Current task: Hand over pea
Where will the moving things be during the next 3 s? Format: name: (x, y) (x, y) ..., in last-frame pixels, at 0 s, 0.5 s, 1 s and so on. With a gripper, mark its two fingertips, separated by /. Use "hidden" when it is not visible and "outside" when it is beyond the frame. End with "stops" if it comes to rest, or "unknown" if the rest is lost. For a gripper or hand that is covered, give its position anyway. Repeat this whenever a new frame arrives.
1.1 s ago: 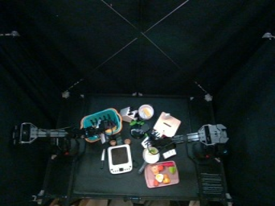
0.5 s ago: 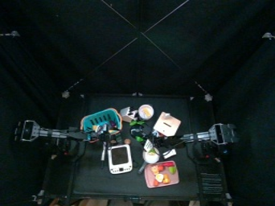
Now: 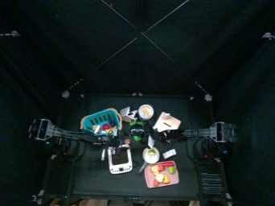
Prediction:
robot's left gripper: (131, 139)/(130, 150) (136, 139)/(134, 150) (138, 139)/(136, 149) stops

